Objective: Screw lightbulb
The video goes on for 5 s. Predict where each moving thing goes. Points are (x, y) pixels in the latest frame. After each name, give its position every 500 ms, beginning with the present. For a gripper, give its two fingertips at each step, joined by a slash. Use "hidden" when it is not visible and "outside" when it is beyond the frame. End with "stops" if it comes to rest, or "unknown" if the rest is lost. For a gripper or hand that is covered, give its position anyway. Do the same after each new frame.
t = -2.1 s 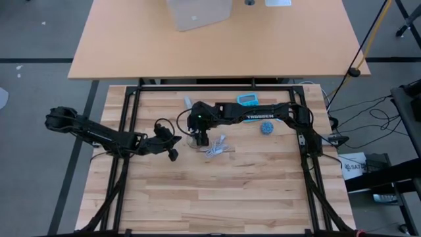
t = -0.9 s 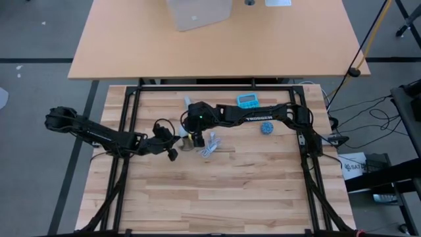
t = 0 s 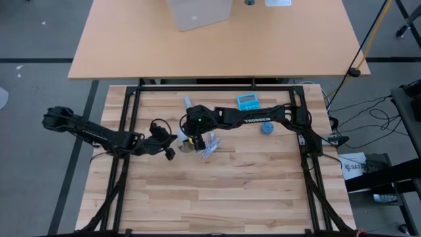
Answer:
robot's left gripper: (177, 136)/(177, 136) (175, 140)/(175, 140) (180, 143)/(184, 148) (184, 138)/(190, 145) stops

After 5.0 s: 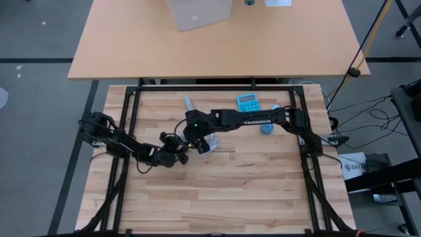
white light bulb: (187, 140) hidden hidden hidden hidden hidden (201, 152) (200, 153) stops
robot's right gripper: (189, 142)/(185, 129) (187, 144)/(182, 131) (187, 145)/(183, 132) (188, 145)/(184, 133) (190, 147)/(187, 135) (188, 149)/(184, 136) (202, 150)/(198, 137) (205, 157)/(203, 144) (202, 159)/(201, 147) (201, 160)/(200, 148) (204, 153)/(201, 143)

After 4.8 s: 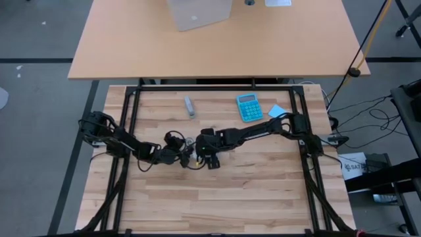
white light bulb: (197, 155) (199, 153) hidden hidden hidden hidden hidden hidden hidden (213, 140) (214, 141)
round metal lamp socket base: (190, 147) (190, 147) hidden hidden hidden (211, 154) stops
bundled white power cord: hidden hidden hidden (226, 151) (234, 152) stops
robot's left gripper: (188, 140)/(194, 149) (188, 140)/(194, 149) (191, 138)/(197, 146) (209, 142)/(214, 151) (217, 140)/(222, 149) (209, 136)/(215, 147) (191, 134)/(199, 143) (184, 142)/(192, 150) (188, 150)/(195, 158) stops
robot's right gripper: (203, 157)/(202, 146) (206, 147)/(201, 137) (213, 137)/(206, 128) (217, 133)/(212, 123) (229, 131)/(224, 121) (229, 132)/(224, 121) (227, 132)/(221, 122) (224, 137)/(217, 128) (217, 135)/(208, 130) (217, 138)/(206, 136) (217, 137)/(207, 136)

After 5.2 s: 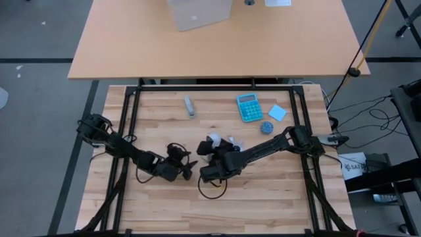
white light bulb: (214, 141) (214, 141) (214, 141) (213, 140) (213, 140) (217, 134) (225, 124) (227, 118) (222, 116) (218, 117) (214, 119)
robot's right gripper: (219, 138)/(208, 136) (219, 138)/(208, 137) (218, 140)/(206, 138) (217, 143)/(205, 141) (218, 143)/(206, 140) (228, 149)/(220, 141) (232, 156)/(231, 145) (220, 147)/(231, 138) (190, 137)/(199, 125) (211, 90)/(222, 83) (212, 113)/(221, 106)

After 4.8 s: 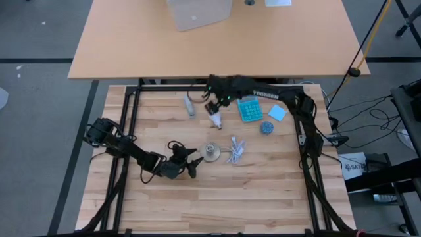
white light bulb: (215, 118) (212, 121) (211, 124) (212, 125) (211, 124) (204, 115) (202, 108) (212, 121) (219, 140) (216, 145) (211, 146)
robot's right gripper: (213, 108)/(223, 101) (206, 118)/(215, 110) (202, 127)/(209, 118) (204, 127)/(212, 118) (205, 126)/(211, 119) (197, 116)/(203, 108) (191, 108)/(197, 99) (208, 122)/(212, 113) (218, 145)/(219, 133) (216, 150)/(215, 138) (209, 154)/(206, 142)

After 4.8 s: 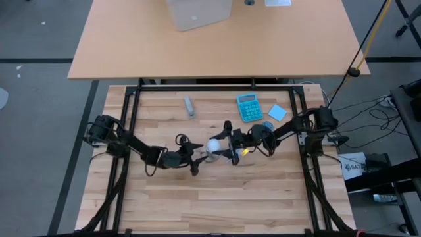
white light bulb: (213, 146) (209, 146) (209, 141) stops
robot's left gripper: (204, 146)/(208, 156) (204, 147)/(208, 157) (204, 147)/(208, 157) (203, 145)/(208, 156) (204, 142)/(209, 153) (199, 138)/(205, 149) (197, 133)/(203, 145) (195, 133)/(201, 144) (197, 132)/(203, 142) stops
robot's right gripper: (212, 151)/(210, 139) (207, 151)/(204, 140) (207, 145)/(205, 134) (207, 147)/(205, 136) (207, 147)/(205, 136) (207, 145)/(205, 134) (205, 145)/(204, 134) (205, 144)/(204, 133) (205, 144)/(204, 134) (205, 146)/(204, 135) (205, 149)/(203, 137)

